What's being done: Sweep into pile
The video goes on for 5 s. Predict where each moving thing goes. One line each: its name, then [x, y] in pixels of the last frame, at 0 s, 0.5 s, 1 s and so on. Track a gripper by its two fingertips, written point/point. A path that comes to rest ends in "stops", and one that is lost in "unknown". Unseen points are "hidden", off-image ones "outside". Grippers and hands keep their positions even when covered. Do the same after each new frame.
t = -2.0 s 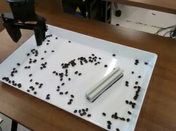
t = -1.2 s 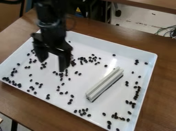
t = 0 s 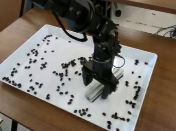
silver aluminum bar: [105, 84] [105, 83] [113, 85] [122, 86] [129, 90] [132, 93] [116, 87] [79, 74] [50, 59] [30, 52] [40, 45]
black beans: [70, 78] [70, 78] [70, 78] [70, 78] [70, 78] [70, 78] [69, 78] [67, 78] [61, 76] [57, 75] [57, 75]
black robot gripper: [86, 86]/[104, 98] [92, 89]/[101, 96] [101, 91]/[113, 97] [111, 93]/[124, 98] [119, 98]/[132, 103] [121, 102]/[134, 108] [105, 95]/[117, 101] [69, 81]/[80, 85] [40, 66]/[50, 69] [18, 59]/[29, 63] [27, 52]/[39, 57]

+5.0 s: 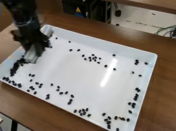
silver aluminum bar: [40, 45] [77, 63] [120, 77] [113, 74] [106, 71] [99, 67] [93, 62] [84, 56] [63, 50] [42, 44] [55, 54]
black beans: [57, 75] [57, 75] [57, 75] [57, 75] [56, 75] [56, 75] [55, 75] [54, 74] [52, 74] [50, 73] [50, 73]
black robot gripper: [27, 52]/[39, 57] [64, 69]/[75, 74] [109, 83]/[120, 90] [103, 81]/[114, 86] [97, 78]/[108, 82] [92, 75]/[102, 78] [85, 69]/[95, 73] [75, 63]/[84, 66] [53, 56]/[63, 59] [32, 50]/[43, 53] [44, 60]/[55, 64]

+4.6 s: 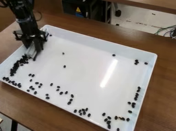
silver aluminum bar: [38, 43] [59, 56] [80, 70] [101, 83] [122, 95] [130, 98] [115, 91] [80, 78] [56, 69] [48, 68] [40, 67]
black beans: [50, 73] [50, 73] [50, 73] [50, 73] [50, 73] [50, 73] [49, 73] [48, 72] [47, 72] stops
black robot gripper: [28, 49]/[39, 52] [48, 62]/[59, 67] [69, 76]/[80, 81] [89, 89]/[101, 96] [110, 103]/[123, 109] [119, 107]/[131, 114] [105, 100]/[117, 106] [71, 85]/[82, 89] [48, 75]/[60, 79] [42, 72]/[57, 76] [37, 69]/[54, 74]

